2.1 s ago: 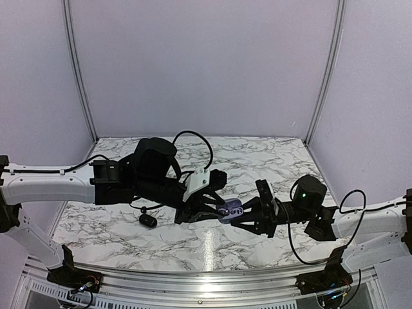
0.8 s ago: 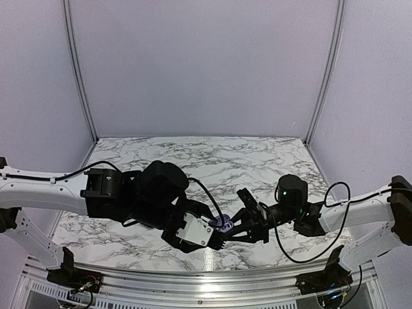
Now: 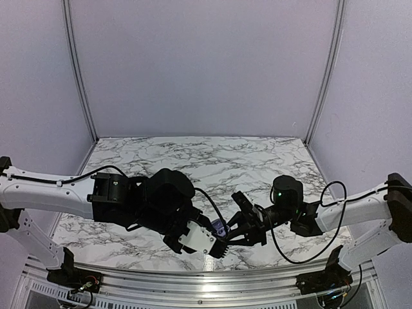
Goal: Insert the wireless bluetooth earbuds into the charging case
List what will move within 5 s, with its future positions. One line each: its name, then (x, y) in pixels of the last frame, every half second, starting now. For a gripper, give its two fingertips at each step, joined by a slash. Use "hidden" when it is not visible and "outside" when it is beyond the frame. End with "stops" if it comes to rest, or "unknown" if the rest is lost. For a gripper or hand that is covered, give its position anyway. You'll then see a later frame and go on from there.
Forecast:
purple charging case: (218, 229) (218, 229) (219, 218) (220, 214) (221, 212) (221, 212) (221, 214) (224, 213) (228, 212) (230, 211) (231, 209)
robot's left gripper: (215, 232)/(207, 247) (217, 227)/(205, 250) (209, 202)/(208, 215) (208, 206)/(208, 212) (211, 205)/(211, 212) (213, 209)/(213, 215) (215, 215)/(215, 217) (218, 220)/(217, 222) (222, 217)/(222, 218) (225, 215)/(225, 216) (225, 212)/(226, 216)
robot's right gripper: (222, 242)/(219, 235) (222, 241)/(219, 235) (222, 230)/(220, 222) (222, 222)/(222, 215) (223, 223)/(222, 216) (223, 224)/(222, 216) (223, 225)/(222, 217) (225, 226)/(225, 219) (229, 223)/(228, 215) (231, 220)/(231, 213) (233, 219)/(232, 212)

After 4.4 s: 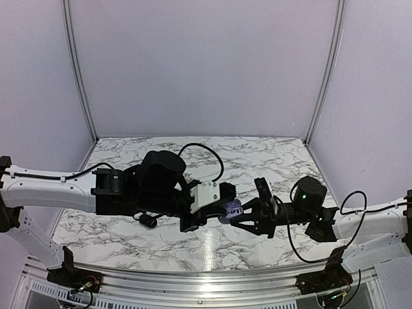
purple charging case: (230, 211) (231, 209) (232, 207) (231, 209) (230, 213) (228, 216) (228, 216) (228, 216) stops
robot's left gripper: (225, 214)/(225, 215) (226, 214)/(226, 216) (219, 208)/(220, 217) (212, 188)/(215, 209) (217, 197)/(219, 218) (218, 200)/(220, 221) (219, 206)/(221, 222) (220, 209)/(221, 221) (220, 203)/(221, 224) (223, 206)/(221, 232) (220, 205)/(220, 231)
robot's right gripper: (231, 220)/(231, 213) (232, 220)/(232, 213) (233, 216)/(233, 209) (232, 219)/(232, 212) (229, 227)/(228, 219) stops

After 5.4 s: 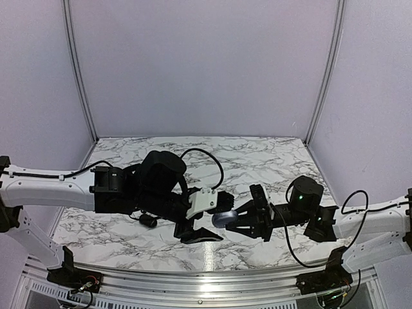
purple charging case: (225, 219) (223, 200) (216, 175) (229, 178) (236, 180) stops
black charging case: (148, 221) (148, 221) (148, 221) (148, 221) (148, 221) (148, 221) (149, 221) (154, 220) (162, 219) (168, 216) (189, 210)
robot's left gripper: (223, 214)/(221, 240) (203, 195)/(209, 229) (157, 159)/(181, 169) (149, 170)/(173, 176) (144, 183)/(168, 186) (129, 203)/(153, 204) (128, 220)/(149, 219) (147, 221)/(162, 220) (159, 217)/(169, 218) (168, 216)/(173, 217) (192, 207)/(196, 208)
robot's right gripper: (226, 225)/(225, 217) (225, 211)/(225, 205) (216, 179)/(219, 177) (228, 180)/(232, 180) (234, 180)/(243, 179) (244, 161)/(257, 158) (238, 169)/(250, 164) (238, 172)/(250, 166) (238, 174)/(249, 167) (237, 186)/(244, 178) (221, 215)/(225, 194)

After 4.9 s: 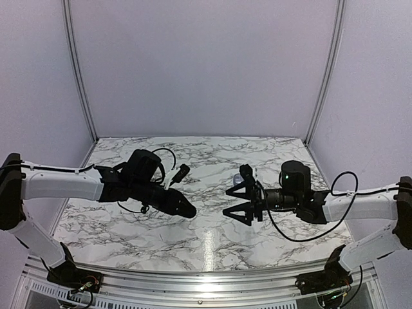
black charging case: (187, 211) (197, 210) (204, 209) (205, 205) (208, 192) (210, 183) (209, 191) (204, 219) (200, 236) (200, 235) (201, 230)
robot's left gripper: (189, 209)/(193, 210) (204, 210)/(208, 210) (207, 209)/(211, 209) (206, 208)/(213, 208) (190, 189)/(199, 188) (196, 184)/(203, 182) (200, 184)/(207, 183) (199, 201)/(206, 205) (196, 225)/(201, 227) (196, 237)/(199, 238) (197, 224)/(199, 227)
robot's right gripper: (224, 212)/(227, 193) (205, 224)/(210, 200) (202, 222)/(207, 202) (204, 216)/(207, 204) (208, 200)/(214, 190) (209, 193)/(216, 185) (206, 199)/(213, 189) (209, 226)/(211, 213) (206, 246)/(206, 232) (205, 244)/(205, 230) (210, 235)/(215, 206)

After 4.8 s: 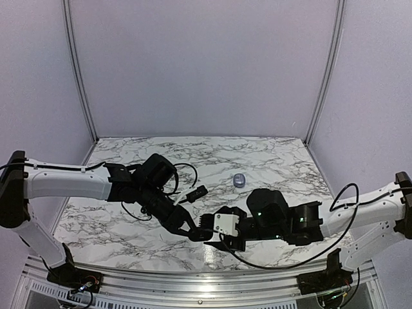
black charging case: (200, 234) (204, 221) (207, 207) (210, 204) (212, 202) (213, 201) stops
robot's left gripper: (196, 234)/(198, 236) (196, 202)/(197, 207) (201, 197)/(202, 204) (206, 207)/(206, 213) (208, 203)/(209, 208) (208, 201)/(209, 206) (209, 200)/(209, 205) (209, 200)/(210, 205) (210, 200)/(211, 205) (210, 196)/(212, 205) (206, 193)/(209, 200)
robot's right gripper: (206, 243)/(208, 220) (225, 215)/(233, 185) (218, 218)/(215, 200) (213, 212)/(211, 201) (213, 209)/(211, 200) (214, 210)/(212, 203) (216, 206)/(214, 200) stops

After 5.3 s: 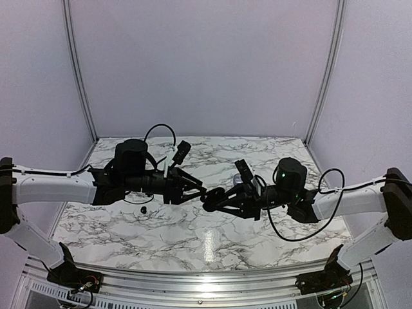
robot's left gripper: (201, 185)/(205, 191) (190, 182)/(195, 189) (205, 193)/(209, 205) (208, 195)/(213, 206) (209, 197)/(213, 206) (205, 191)/(209, 197) (200, 185)/(206, 194) (202, 193)/(206, 203) (210, 198)/(212, 205) (213, 202)/(214, 204) (212, 201)/(213, 203)

